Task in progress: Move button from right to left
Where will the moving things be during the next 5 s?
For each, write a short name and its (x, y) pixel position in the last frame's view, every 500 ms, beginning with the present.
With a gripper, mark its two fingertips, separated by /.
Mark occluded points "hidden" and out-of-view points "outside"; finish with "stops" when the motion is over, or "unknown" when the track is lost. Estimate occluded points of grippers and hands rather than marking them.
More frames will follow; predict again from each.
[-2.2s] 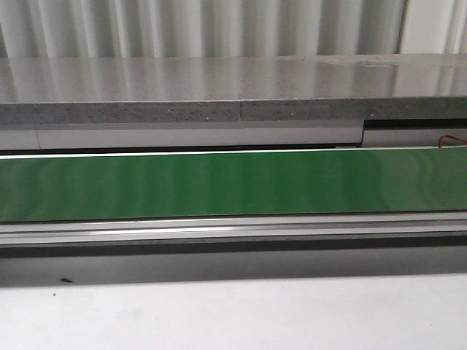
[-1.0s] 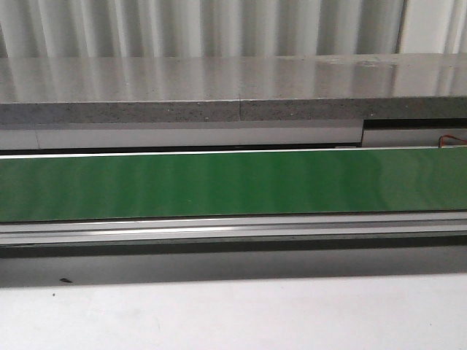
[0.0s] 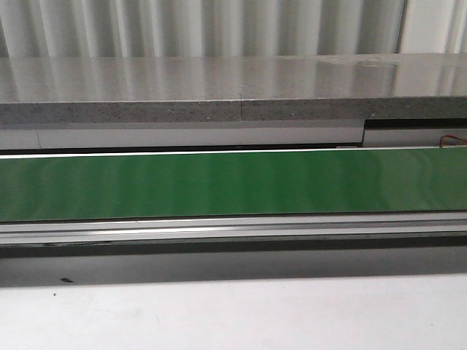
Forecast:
push button with orange cap and blue base: hidden hidden hidden hidden hidden hidden (443, 128) (422, 145) (389, 156) (357, 157) (325, 157)
robot's right gripper: outside outside outside outside outside outside outside (442, 169)/outside (409, 117)/(465, 123) outside outside

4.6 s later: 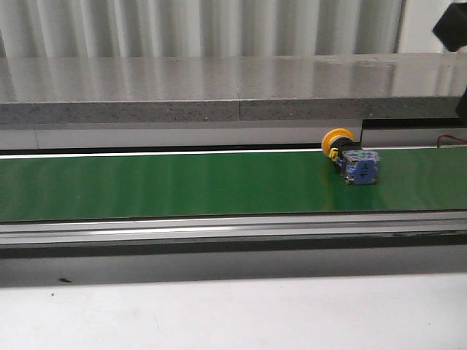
push button with orange cap and blue base: (351, 157) (318, 158) (286, 158) (254, 159) (222, 160) (190, 161) (159, 161) (127, 162) (93, 164) (77, 134) (14, 114)
robot's left gripper: outside outside outside outside outside outside (5, 137)/(78, 118) (71, 179)/(140, 164) (65, 198)/(124, 192) (71, 168)/(101, 165) outside

